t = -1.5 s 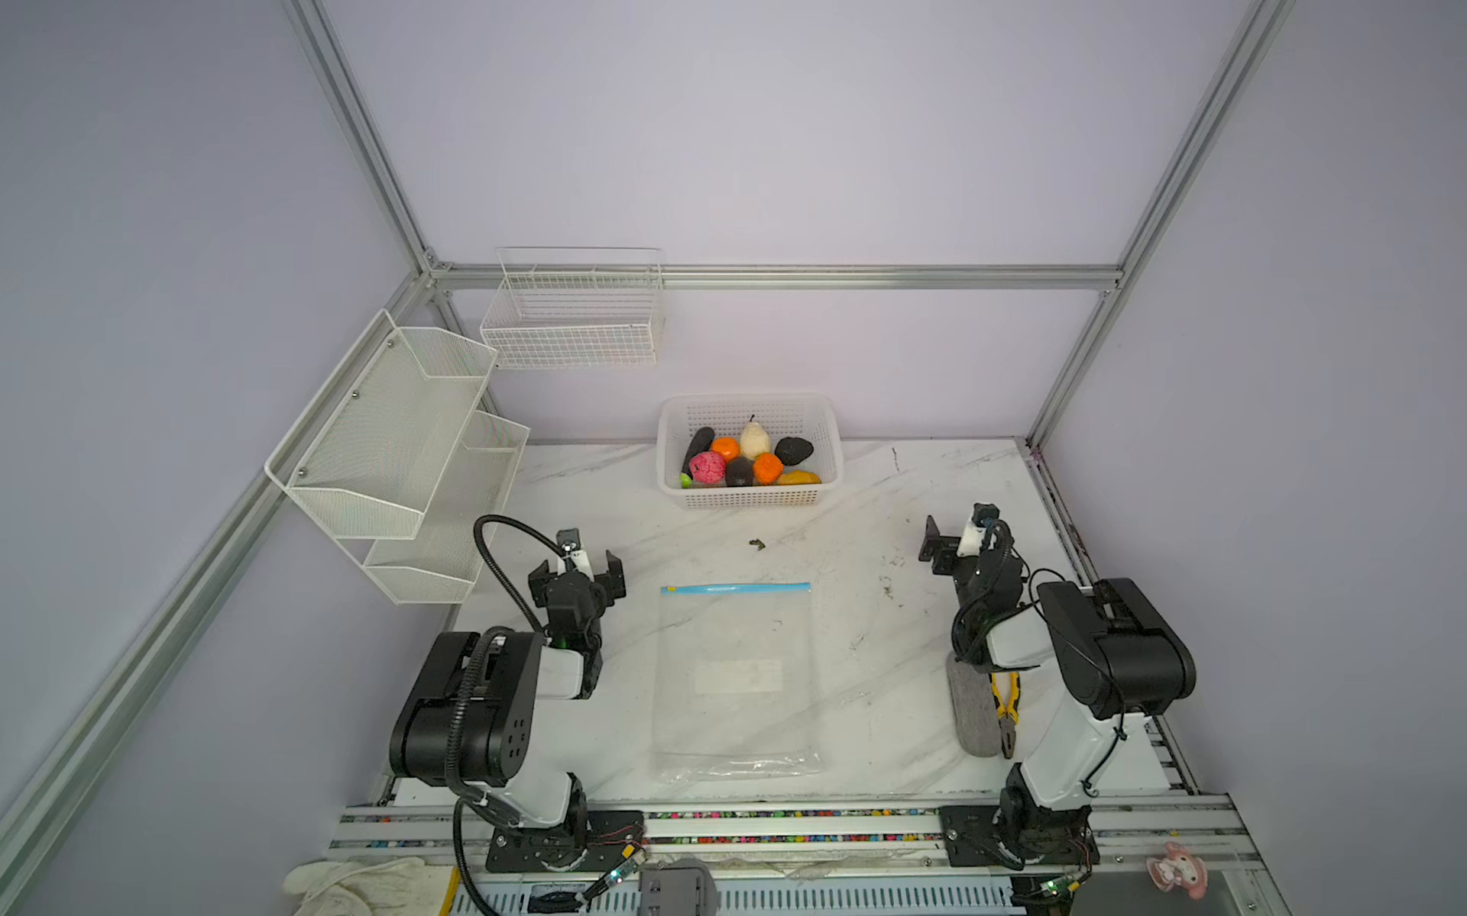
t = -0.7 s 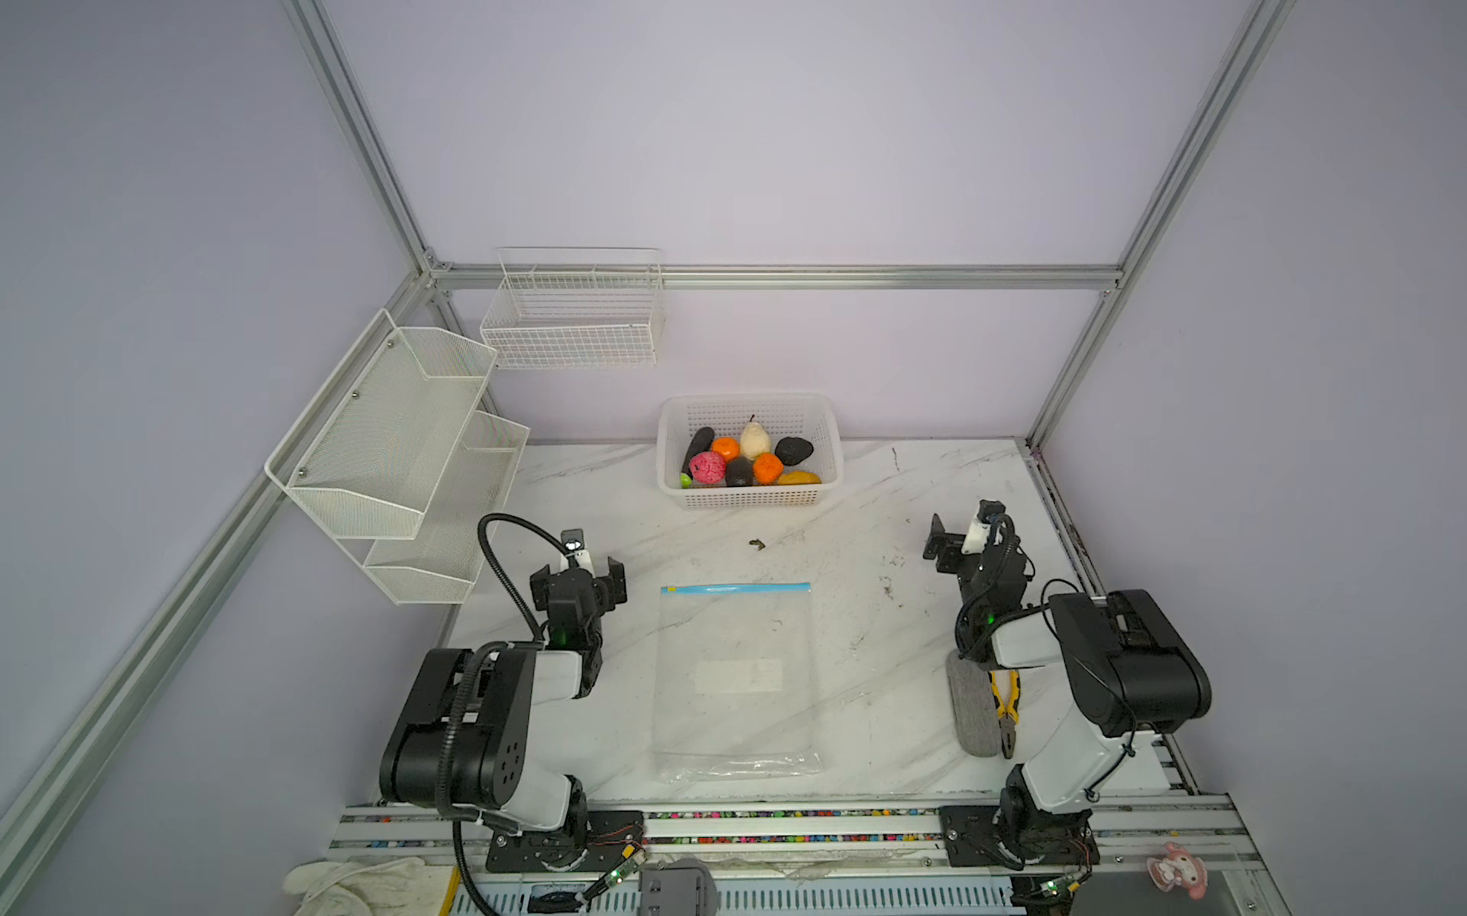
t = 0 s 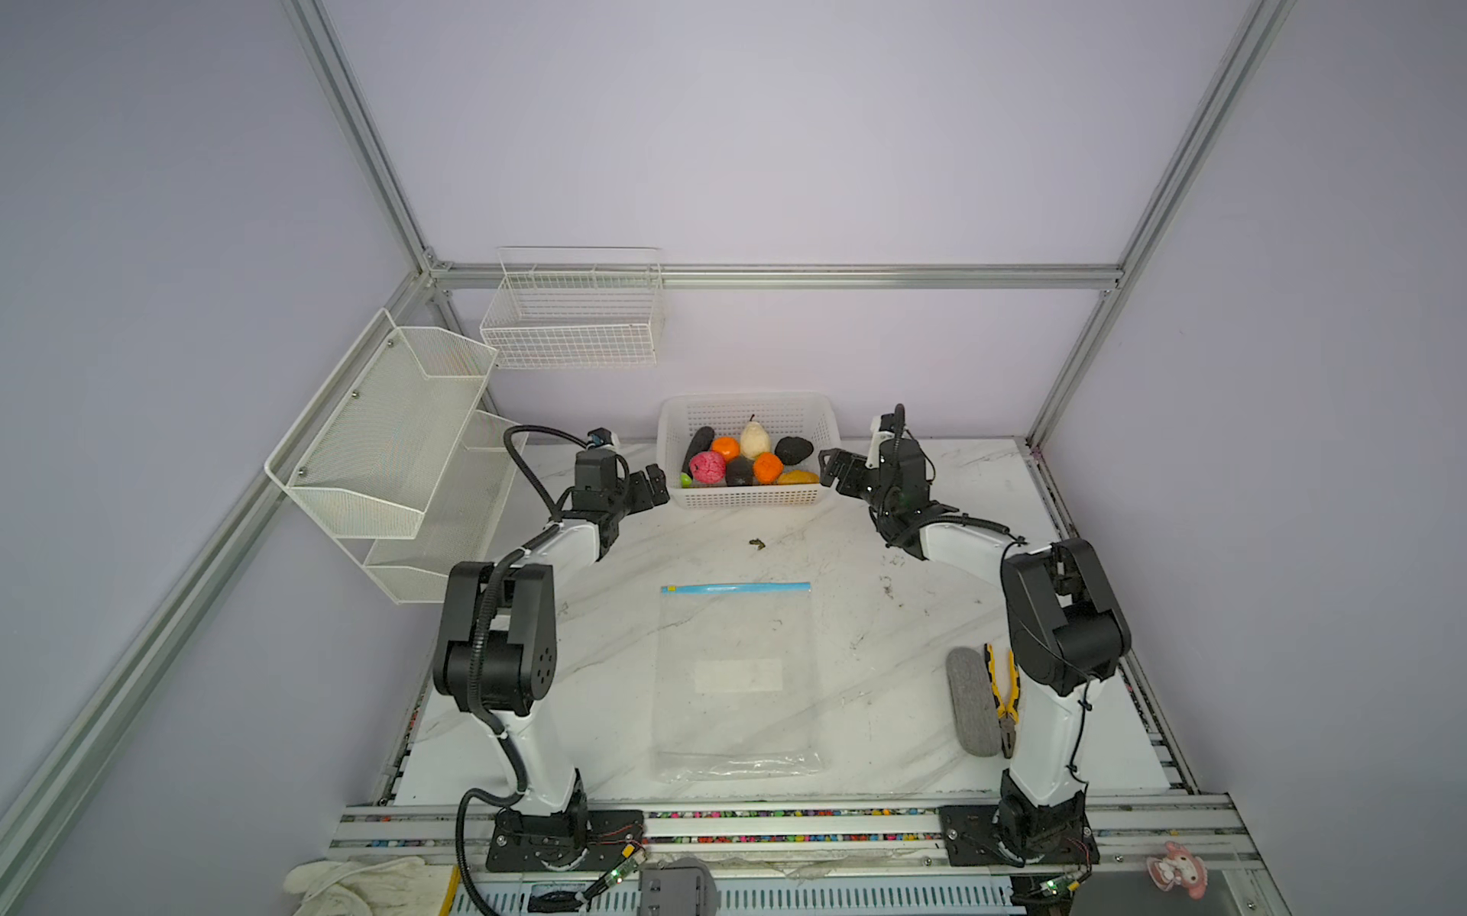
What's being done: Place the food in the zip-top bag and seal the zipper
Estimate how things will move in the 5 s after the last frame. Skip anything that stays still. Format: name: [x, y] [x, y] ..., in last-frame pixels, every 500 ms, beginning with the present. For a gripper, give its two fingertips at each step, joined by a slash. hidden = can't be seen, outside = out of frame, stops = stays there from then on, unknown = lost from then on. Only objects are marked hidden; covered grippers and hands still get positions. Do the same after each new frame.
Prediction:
robot's left gripper: [616, 487]/[663, 474] [653, 457]/[690, 440] [681, 450]/[714, 432] [634, 451]/[673, 431] [637, 554]/[683, 532] [652, 627]/[695, 604] [681, 616]/[719, 597] [686, 592]/[726, 574] [665, 567]/[713, 552] [691, 627]/[739, 616] [681, 647]/[730, 635]
robot's right gripper: [820, 455]/[861, 465] [804, 460]/[839, 472] [808, 458]/[841, 471] [833, 465]/[872, 479] [808, 566]/[850, 570] [790, 654]/[832, 650] [766, 696]/[804, 684] [750, 703]/[787, 688] [780, 655]/[819, 643] [795, 586]/[826, 581] [791, 602]/[815, 598]

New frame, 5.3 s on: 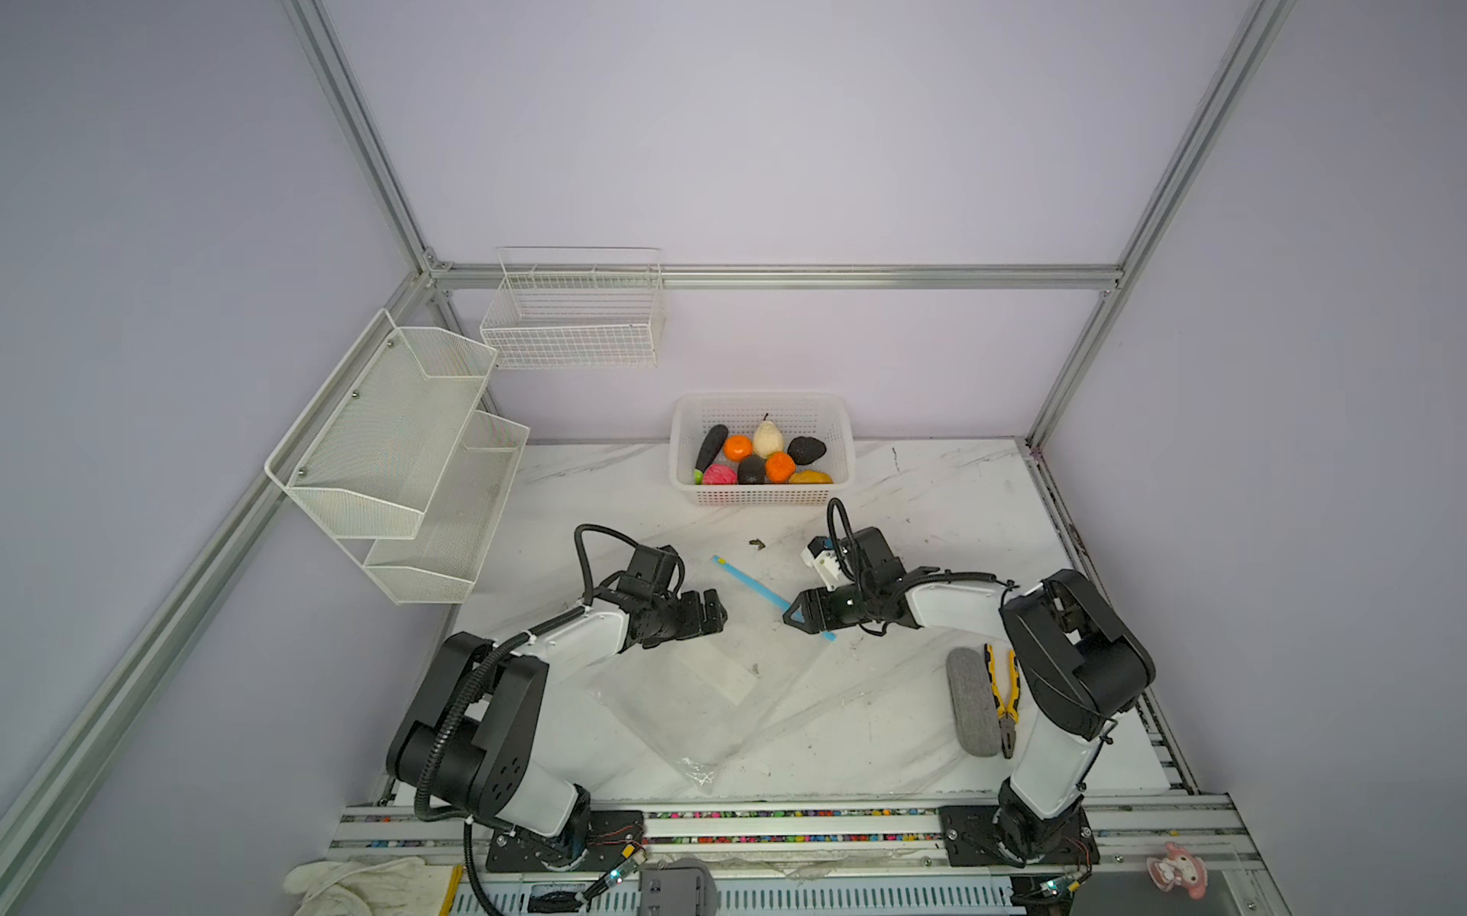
clear zip-top bag with blue zipper: [711, 664] [690, 671] [688, 669] [681, 665] [676, 646] [667, 635] [664, 627] stops
robot's left gripper: [677, 630]/[725, 618] [681, 611]/[729, 598] [686, 609]/[732, 596] [694, 608]/[738, 594] [718, 612]/[757, 602] [727, 614]/[759, 607] [730, 623]/[752, 621] [733, 624]/[741, 624] [733, 624]/[735, 624] stops
robot's right gripper: [785, 620]/[807, 616] [776, 649]/[795, 647] [771, 644]/[781, 644] [768, 650]/[771, 650] [759, 643]/[760, 643] [747, 652]/[748, 651] [740, 641]/[740, 640] [738, 642]/[739, 641] [736, 644]/[739, 641] [745, 645]/[758, 636] [769, 629]/[786, 624]

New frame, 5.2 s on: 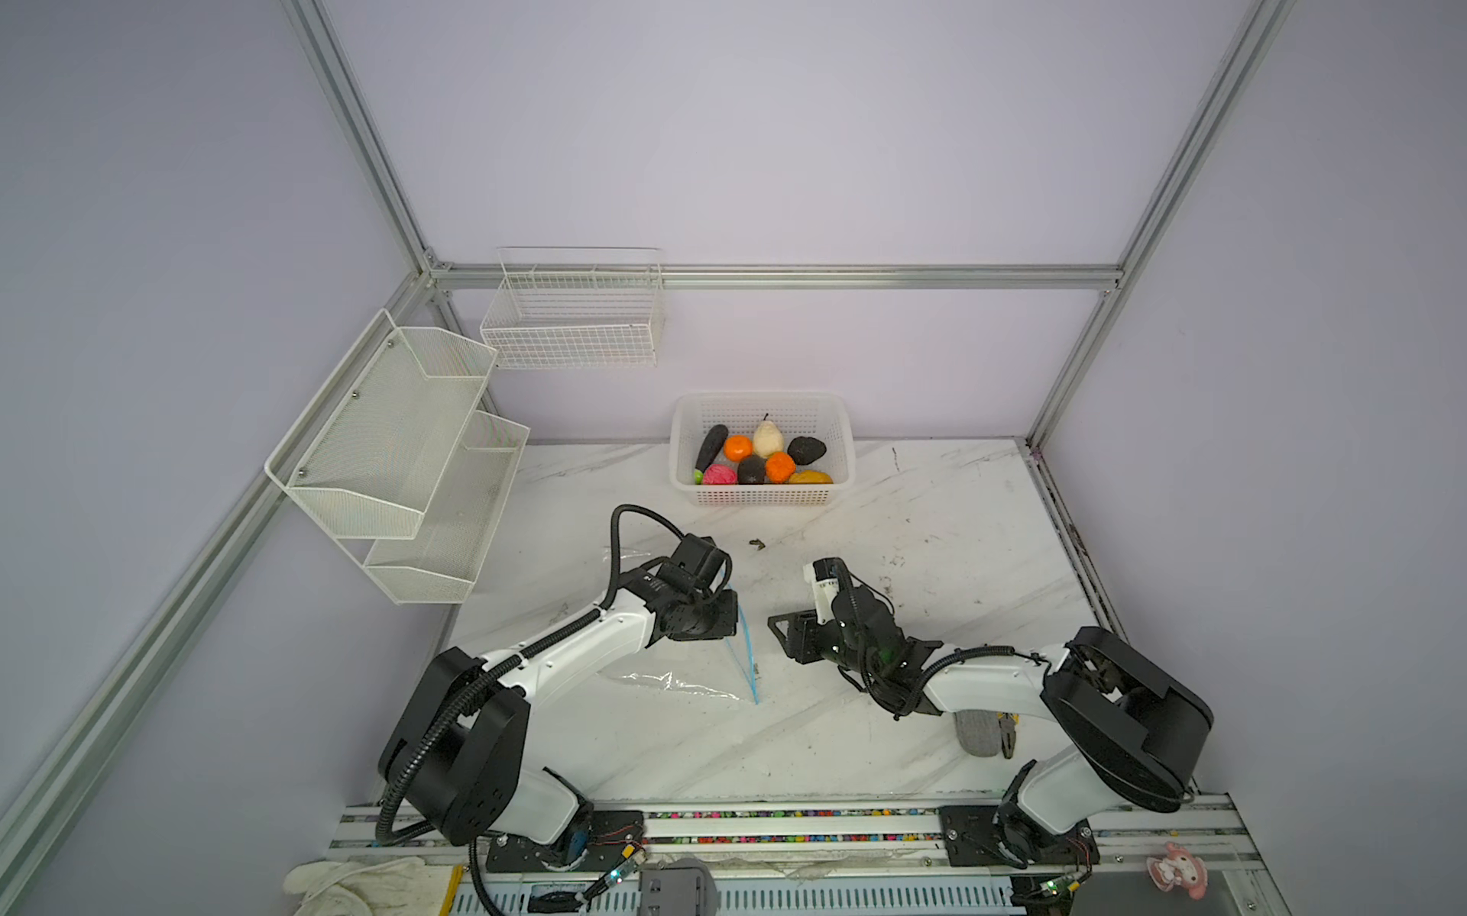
robot's left gripper: [725, 622]/[727, 622] [728, 617]/[730, 617] [729, 617]/[731, 617] [728, 613]/[736, 613] [731, 616]/[753, 615] [735, 620]/[746, 620] [731, 632]/[737, 632] [718, 628]/[720, 627] [709, 641]/[711, 641] [697, 638]/[699, 638] [698, 633]/[700, 633]
robot's right gripper: [769, 622]/[788, 619] [747, 625]/[764, 618] [739, 622]/[743, 620] [739, 625]/[740, 625] [736, 624]/[736, 624] [735, 622]/[736, 622] [735, 624]/[736, 623] [722, 613]/[724, 613] [720, 597]/[732, 595] [719, 592]/[730, 591] [696, 599]/[708, 597]

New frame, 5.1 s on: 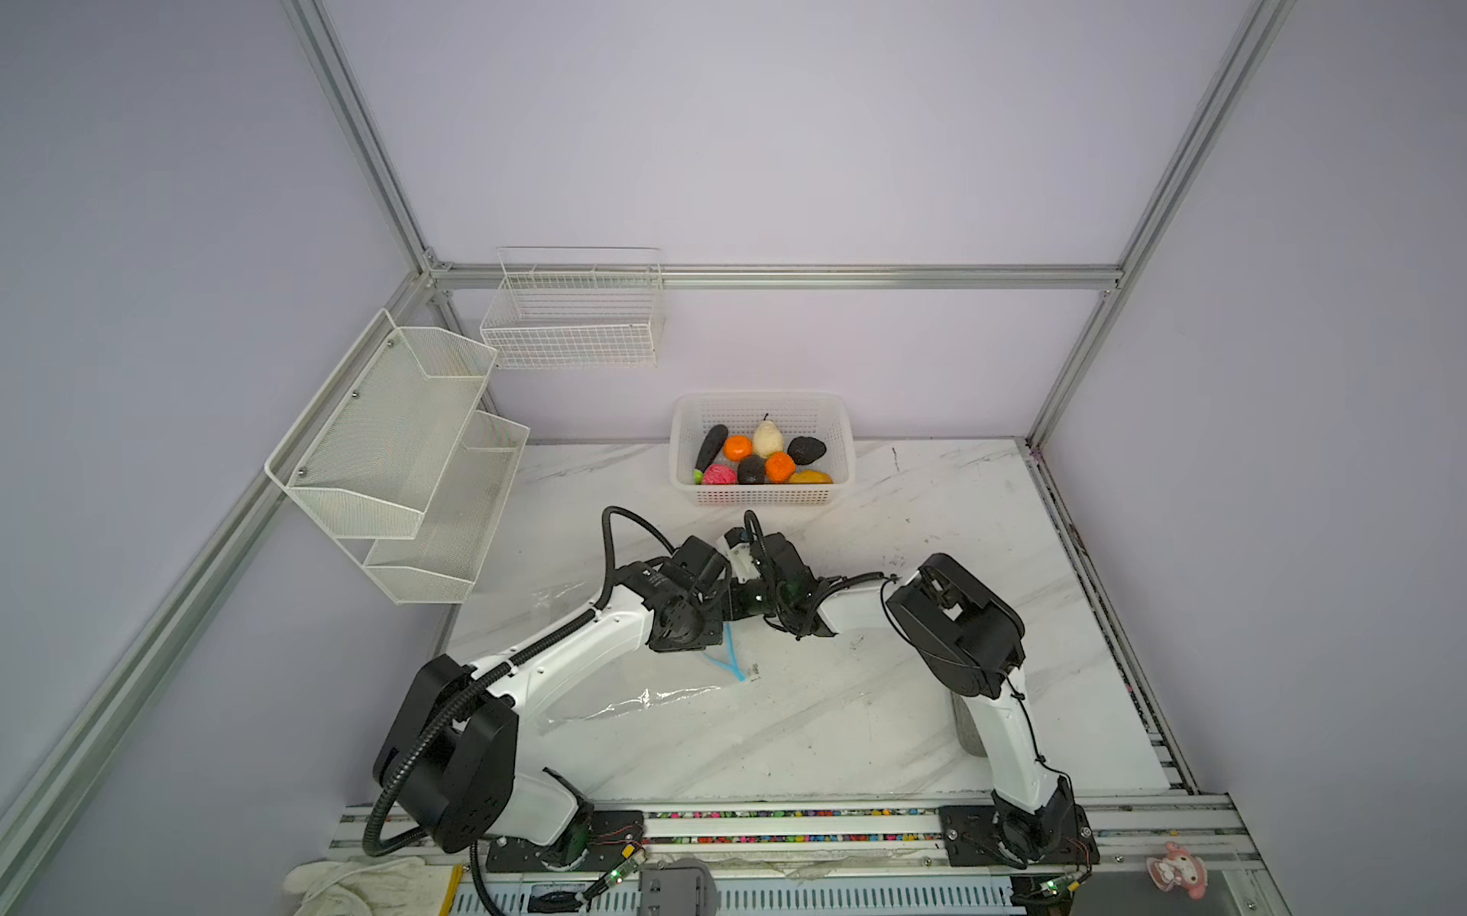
white plastic basket: [761, 449] [761, 449] [761, 449] [762, 449] [773, 451] [813, 465] [844, 472] [844, 473] [842, 480] [838, 486] [837, 493]
round orange: [738, 449] [738, 449] [738, 449] [739, 449] [751, 453] [792, 463] [818, 472] hidden hidden [808, 485] [809, 490]
dark eggplant: [711, 449] [711, 449] [711, 449] [711, 449] [721, 453] [764, 463] [790, 472] [787, 474] [781, 488] [780, 497] [781, 503]
pale pear: [768, 437] [768, 437] [768, 437] [769, 437] [781, 440] [824, 455] [853, 465] hidden hidden hidden [844, 477]
dark avocado: [807, 449] [807, 449] [807, 449] [807, 449] [818, 454] [862, 471] [889, 479] hidden hidden hidden hidden
pink fruit: [720, 479] [720, 479] [720, 479] [720, 479] [730, 481] [771, 492] [800, 502] [800, 503] [800, 514] [804, 524] [804, 533]
dark round fruit: [752, 469] [752, 469] [752, 469] [752, 470] [762, 474] [803, 487] [832, 497] [832, 497] hidden hidden [835, 514]
small orange tangerine: [779, 467] [779, 467] [779, 467] [780, 468] [790, 472] [833, 487] [862, 497] [862, 499] hidden hidden hidden
yellow oblong fruit: [809, 479] [809, 479] hidden [810, 479] [822, 484] [863, 502] [894, 513] [892, 513] hidden hidden hidden
robot's right gripper: [697, 601]/[709, 599] [717, 603]/[738, 598] [787, 476]/[815, 476] [837, 451]/[864, 454] [852, 468]/[879, 470] [897, 491]/[925, 492] [926, 482]/[956, 485] [789, 485]/[814, 482] [788, 511]/[811, 506] [813, 509]/[838, 505] [844, 530]/[870, 527]

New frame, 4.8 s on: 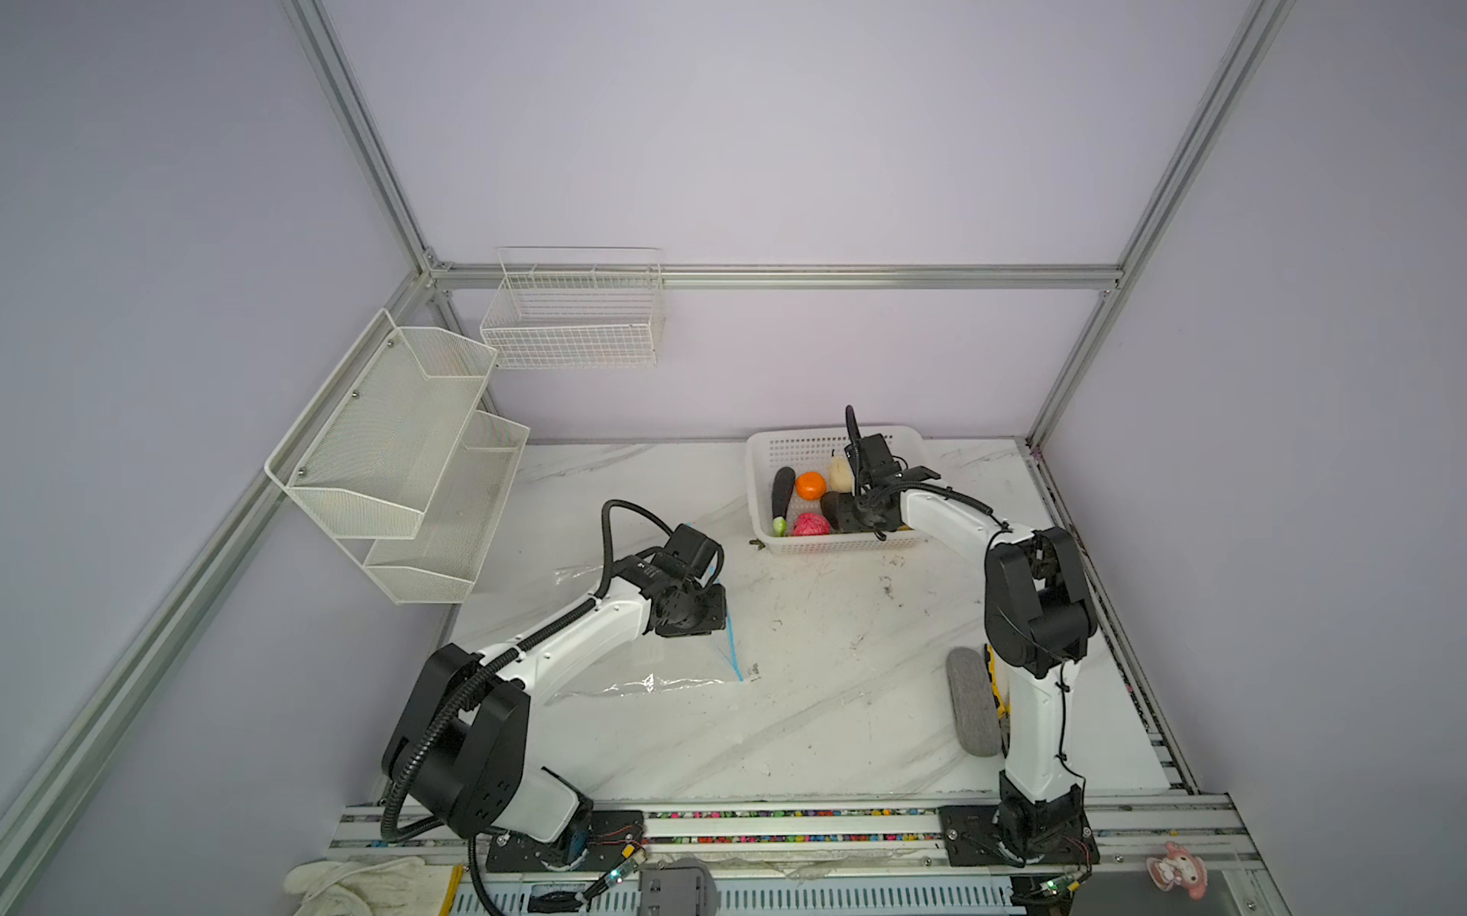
clear zip-top bag with blue zipper: [642, 623] [644, 621] [648, 616] [654, 611] [659, 606] [660, 603] stops
round orange: [809, 485] [809, 497] [811, 498] [814, 501] [818, 503] [818, 504] hidden hidden hidden [770, 577] [749, 598]
robot's left gripper: [710, 620]/[712, 620] [713, 619]/[715, 619] [716, 618]/[718, 618] [718, 621]/[720, 621] [729, 605]/[730, 605] [728, 605]/[730, 605] [728, 606]/[729, 606] [726, 607]/[728, 607] [728, 599]/[730, 599] stops
robot's right gripper: [842, 519]/[868, 517] [844, 534]/[870, 531] [887, 528]/[913, 528] [887, 540]/[914, 540] [805, 482]/[829, 479] [800, 489]/[830, 482] [800, 507]/[830, 500] [800, 506]/[828, 500] [802, 503]/[830, 498] [756, 582]/[775, 569] [727, 610]/[743, 593]

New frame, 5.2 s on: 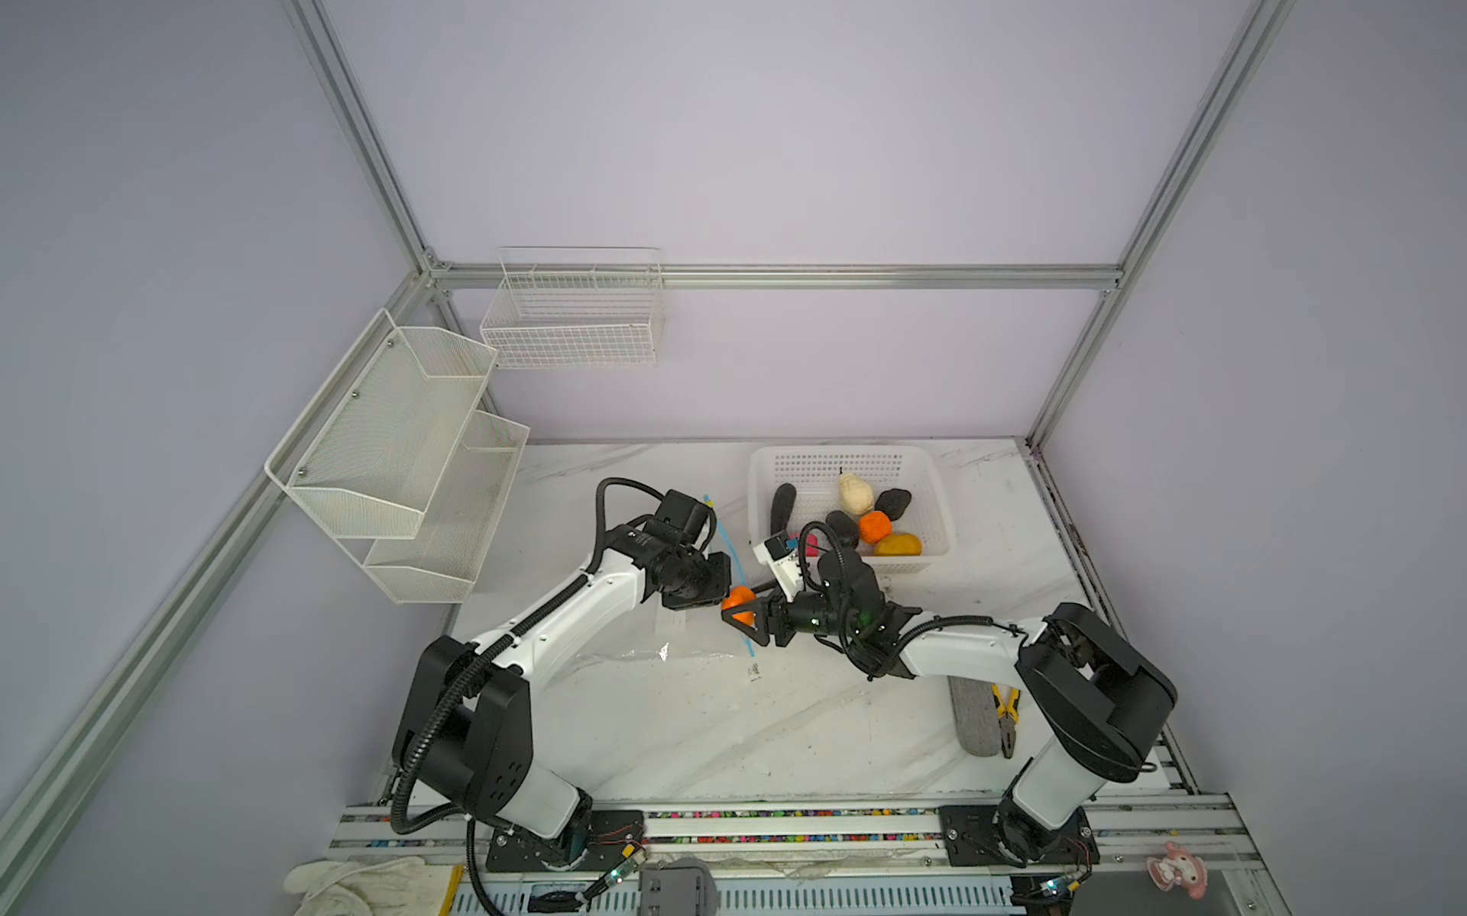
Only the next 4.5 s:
round orange: [740, 607] [736, 609] [733, 601] [730, 596] [729, 593] [729, 592] [688, 607] [633, 625] stops
robot's right gripper: [723, 616]/[739, 600] [721, 618]/[737, 602] [717, 609]/[733, 593] [709, 599]/[727, 585] [709, 599]/[728, 585] [706, 598]/[728, 583] [705, 598]/[729, 582] [727, 583]/[752, 571] [776, 528]/[801, 525] [776, 495]/[802, 498]

